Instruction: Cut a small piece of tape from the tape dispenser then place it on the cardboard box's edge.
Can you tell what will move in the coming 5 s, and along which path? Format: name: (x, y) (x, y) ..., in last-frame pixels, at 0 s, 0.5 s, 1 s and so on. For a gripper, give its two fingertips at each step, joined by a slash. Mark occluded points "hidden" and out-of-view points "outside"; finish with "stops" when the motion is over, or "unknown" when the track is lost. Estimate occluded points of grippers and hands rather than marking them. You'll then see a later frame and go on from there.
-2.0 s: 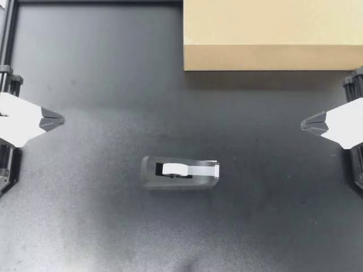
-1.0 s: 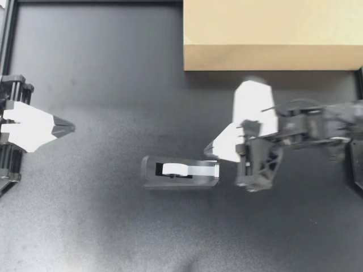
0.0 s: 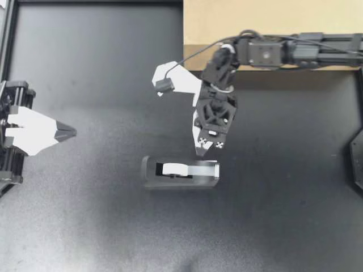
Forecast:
small piece of translucent tape: (206, 171) (206, 171) (206, 171) (206, 170) (207, 168) (224, 170) (232, 170) (234, 169) (220, 155) (195, 134) (179, 122)
robot's left gripper: (65, 133)/(65, 133) (65, 134)/(65, 135) (66, 135)/(66, 135) (66, 135)/(66, 135) (66, 135)/(66, 135) (66, 135)/(66, 136) (66, 135)/(66, 135) (66, 135)/(66, 136) (90, 130)/(89, 139) (135, 122)/(135, 146) (158, 120)/(158, 144)
robot's right gripper: (200, 150)/(200, 149) (198, 161)/(201, 149) (199, 171)/(202, 159) (201, 172)/(203, 166) (201, 167)/(201, 166) (219, 169)/(219, 168) (227, 169)/(227, 168) (230, 170)/(231, 169) (224, 140)/(224, 139) (199, 124)/(199, 122) (182, 121)/(182, 119)

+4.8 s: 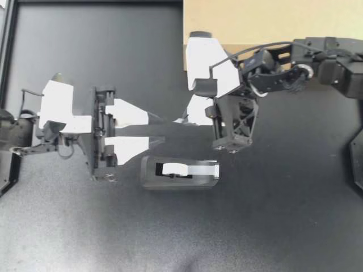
small piece of translucent tape: (180, 121) (178, 124) (175, 127) (174, 130) (174, 125) (177, 102) (180, 74) (186, 35) (188, 36) (187, 38) (185, 40)
robot's left gripper: (152, 120)/(153, 144) (158, 120)/(159, 144) (159, 119)/(160, 142) (161, 120)/(162, 142) (162, 131)/(162, 131) (162, 129)/(162, 129) (160, 72)/(160, 72) (173, 36)/(173, 36) (175, 37)/(175, 37) (175, 39)/(175, 39) (174, 41)/(174, 41)
robot's right gripper: (187, 118)/(187, 117) (178, 123)/(178, 122) (179, 126)/(179, 124) (179, 126)/(179, 125) (179, 127)/(179, 125) (181, 138)/(179, 112) (213, 82)/(218, 58) (224, 39)/(226, 35) (208, 36)/(209, 35) (199, 35)/(200, 35) (196, 34)/(196, 33)

